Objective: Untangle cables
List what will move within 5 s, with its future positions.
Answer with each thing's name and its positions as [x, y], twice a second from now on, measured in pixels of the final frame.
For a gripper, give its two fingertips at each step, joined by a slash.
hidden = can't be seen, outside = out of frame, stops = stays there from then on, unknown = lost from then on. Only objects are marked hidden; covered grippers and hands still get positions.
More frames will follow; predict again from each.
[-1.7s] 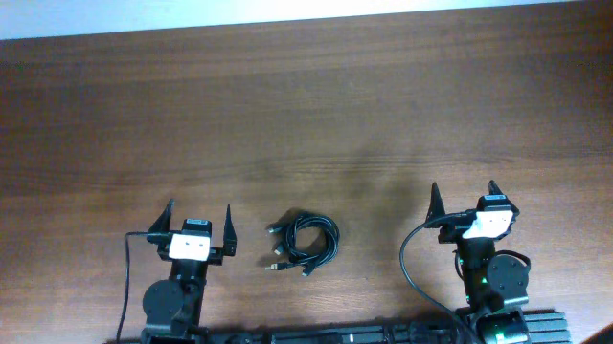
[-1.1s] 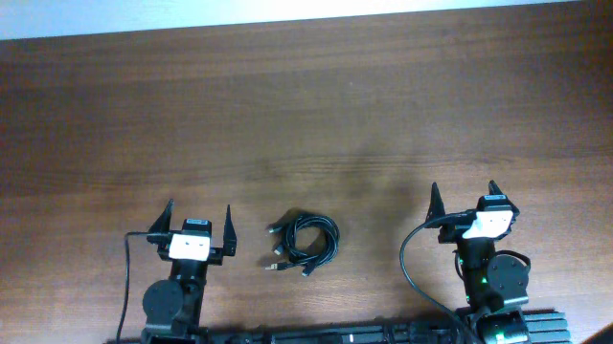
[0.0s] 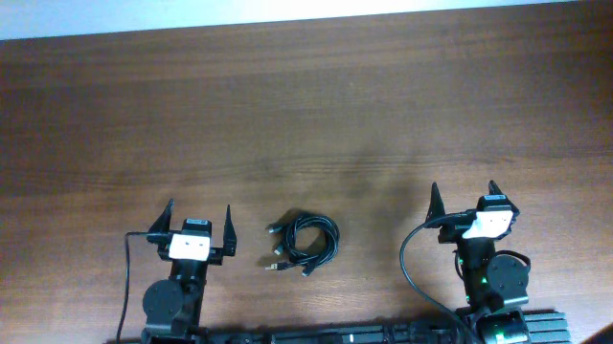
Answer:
robot's left gripper: [174, 200]/[227, 206] [174, 200]/[227, 206] [177, 200]/[229, 206] [180, 204]/[231, 210] [188, 200]/[237, 207] [189, 194]/[237, 201] [192, 183]/[240, 194] [204, 176]/[249, 192] [212, 173]/[255, 191] [217, 163]/[259, 179] [217, 158]/[259, 175]

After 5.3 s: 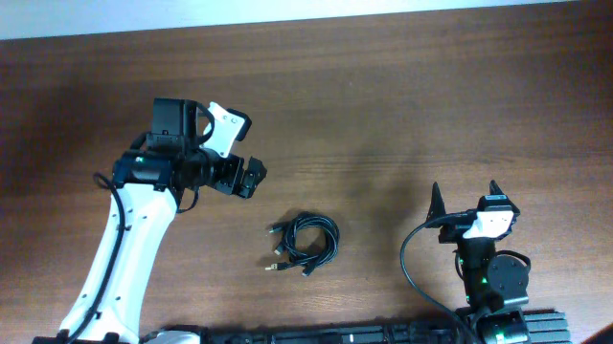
black cable bundle: [306, 243] [306, 243] [306, 243] [306, 243] [306, 243] [306, 243] [306, 243] [310, 240] [324, 226] [349, 209] [363, 190]
robot's left gripper: [224, 156]/[265, 173] [239, 167]/[270, 197] [294, 162]/[305, 207] [319, 179]/[323, 224] [312, 196]/[316, 239] [308, 206]/[311, 247] [310, 215]/[311, 236] [311, 224]/[311, 225] [327, 206]/[328, 207] [348, 189]/[348, 191] [364, 159]/[365, 161]

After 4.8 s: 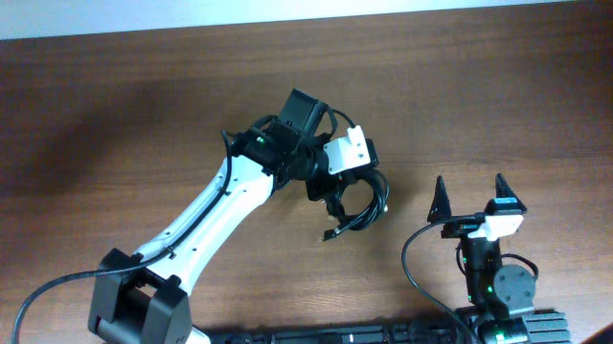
black cable bundle: [355, 201] [374, 173] [388, 191] [378, 192] [370, 190] [368, 187] [376, 192] [384, 198] [391, 200] [386, 192] [367, 178]
robot's left gripper: [355, 176]/[356, 178] [373, 146]/[373, 149] [392, 166]/[392, 168] [380, 166]/[379, 168] [380, 166]/[379, 168] [377, 159]/[376, 162] [380, 161]/[380, 164] [393, 173]/[393, 176] [397, 180]/[397, 182] [393, 177]/[392, 179] [357, 156]/[357, 158]
robot's right gripper: [442, 176]/[495, 174] [454, 190]/[509, 188] [430, 174]/[481, 164] [401, 194]/[441, 173] [397, 190]/[435, 170] [386, 181]/[422, 169] [391, 184]/[429, 174] [402, 177]/[447, 172] [411, 176]/[459, 161] [408, 167]/[457, 144] [395, 176]/[436, 144]

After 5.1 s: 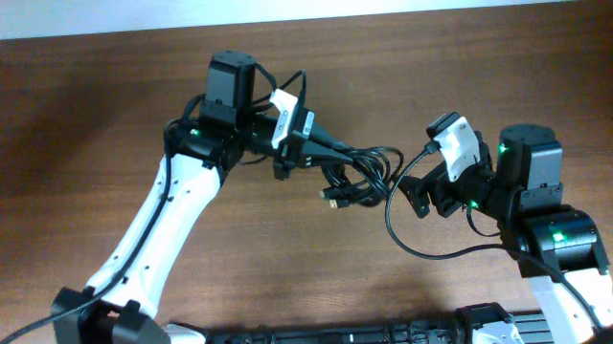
black cable bundle: [363, 177] [361, 174] [363, 179] [367, 184] [366, 184] [367, 183] [375, 186] [375, 180] [375, 177] [378, 177] [380, 161]
robot's left gripper: [353, 157]/[353, 159] [354, 150]/[354, 151] [356, 156]/[356, 157] [362, 160]/[362, 161] [363, 159]/[363, 160] [363, 154]/[362, 155] [376, 167]/[375, 168] [374, 168]/[374, 168] [371, 168]/[371, 169] [372, 166]/[372, 167] [372, 160]/[372, 160]
robot's right gripper: [395, 176]/[436, 144] [391, 182]/[429, 146] [397, 178]/[439, 137] [395, 178]/[437, 136] [395, 180]/[435, 138] [394, 181]/[435, 140] [396, 179]/[437, 138] [398, 163]/[443, 124] [385, 162]/[422, 119] [383, 153]/[393, 138] [387, 136]/[388, 135]

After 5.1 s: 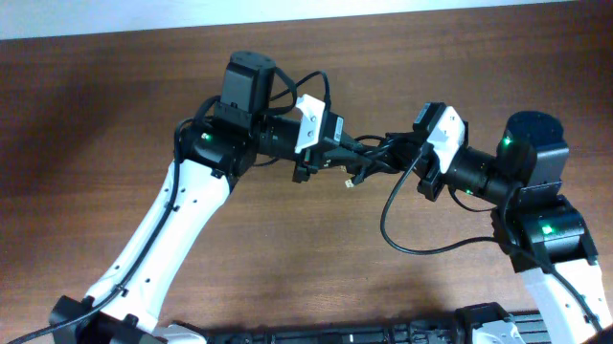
black cable bundle: [380, 158] [394, 141] [396, 122] [402, 115] [403, 114] [403, 113] [402, 112] [399, 111] [395, 114] [388, 118] [385, 124]
robot's left gripper: [371, 160]/[371, 161] [372, 132]/[369, 191] [368, 132]/[368, 190] [394, 152]/[391, 211] [391, 148]/[391, 207] [391, 148]/[391, 206] [404, 144]/[403, 205] [405, 144]/[405, 204] [404, 150]/[405, 181] [402, 159]/[402, 161] [390, 166]/[391, 167]
robot's right gripper: [387, 136]/[387, 136] [400, 122]/[400, 122] [419, 106]/[419, 106] [423, 104]/[423, 104] [423, 104]/[423, 104] [423, 104]/[423, 104] [418, 102]/[418, 102] [413, 102]/[414, 102] [406, 107]/[406, 107] [400, 111]/[400, 111] [405, 118]/[406, 118]

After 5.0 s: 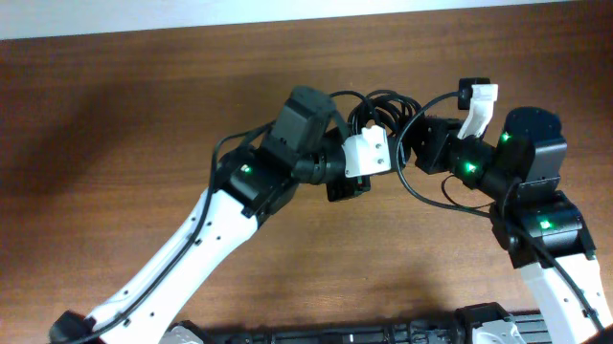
black cable bundle: [385, 124] [380, 128] [373, 124] [366, 120] [369, 118] [387, 119] [405, 120] [407, 117] [405, 116] [396, 113] [377, 110]
robot's left gripper: [390, 166]/[391, 167] [375, 164]/[375, 164] [361, 157]/[361, 157] [337, 134]/[337, 134] [346, 147]/[346, 147] [343, 139]/[344, 146] [329, 128]/[347, 175] [375, 129]/[402, 165] [353, 116]/[392, 139] [331, 125]/[374, 140] [291, 106]/[336, 113]
robot's right gripper: [405, 118]/[406, 118] [413, 116]/[416, 116] [423, 111]/[437, 112] [384, 120]/[419, 112] [383, 117]/[392, 112] [387, 117]/[387, 117] [413, 109]/[413, 109] [411, 107]/[411, 107] [405, 112]/[405, 112] [399, 109]/[399, 109] [394, 115]/[394, 115]

